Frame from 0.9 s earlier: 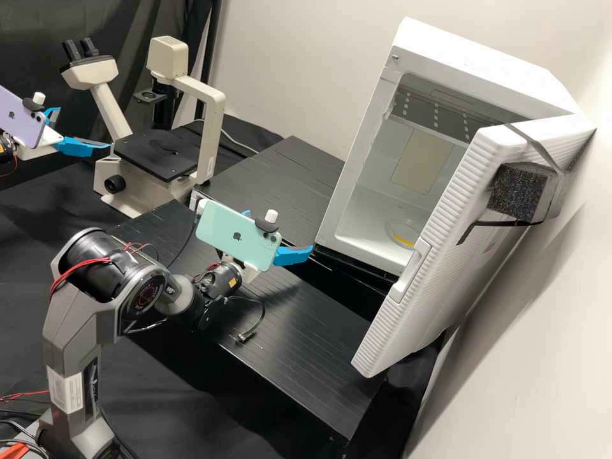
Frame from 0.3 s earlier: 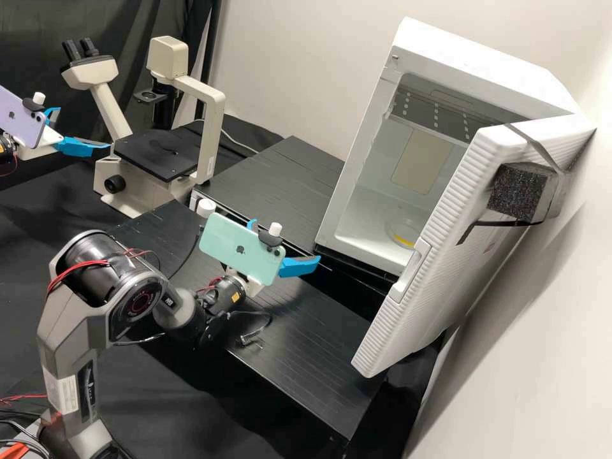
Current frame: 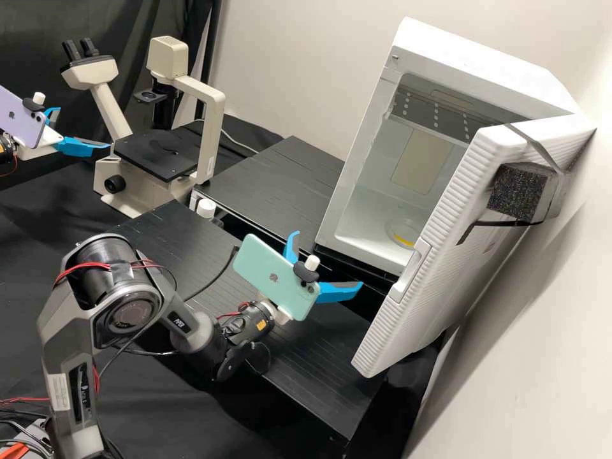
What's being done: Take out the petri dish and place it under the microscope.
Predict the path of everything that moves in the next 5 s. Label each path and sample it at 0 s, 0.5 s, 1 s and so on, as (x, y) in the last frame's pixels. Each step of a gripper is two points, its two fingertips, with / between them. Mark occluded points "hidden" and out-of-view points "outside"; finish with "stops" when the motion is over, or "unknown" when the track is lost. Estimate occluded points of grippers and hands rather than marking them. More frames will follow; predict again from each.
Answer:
robot's right gripper: (359, 286)/(299, 237) (410, 266)/(348, 220) (425, 249)/(364, 209) (429, 249)/(368, 215) (430, 253)/(371, 219) (432, 251)/(374, 217) (422, 245)/(383, 222) (423, 244)/(384, 222) (421, 245)/(382, 223) (420, 246)/(382, 224) (417, 248)/(379, 225)

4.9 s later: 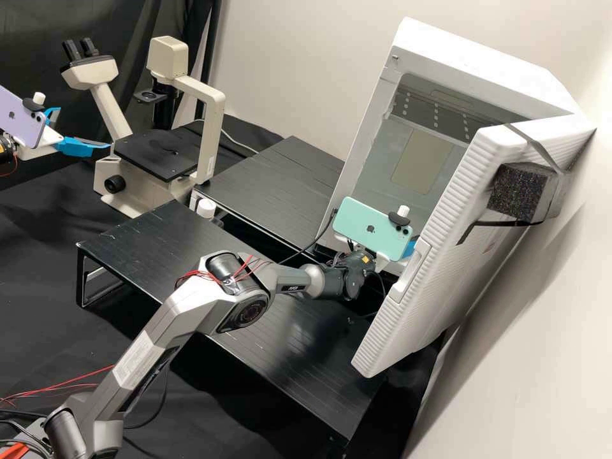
clear petri dish with yellow contents: (404, 232) (400, 238) (388, 249) (368, 258) (328, 249) (229, 187) (212, 175) (195, 163) (178, 150) (175, 147) (171, 145)
robot's right gripper: (418, 247)/(380, 225) (417, 255)/(378, 230) (415, 263)/(377, 233) (391, 276)/(353, 242) (349, 272)/(309, 236) (257, 203)/(206, 183) (216, 172)/(166, 158) (188, 154)/(142, 147) (197, 149)/(154, 142) (188, 144)/(146, 139) (190, 144)/(150, 137)

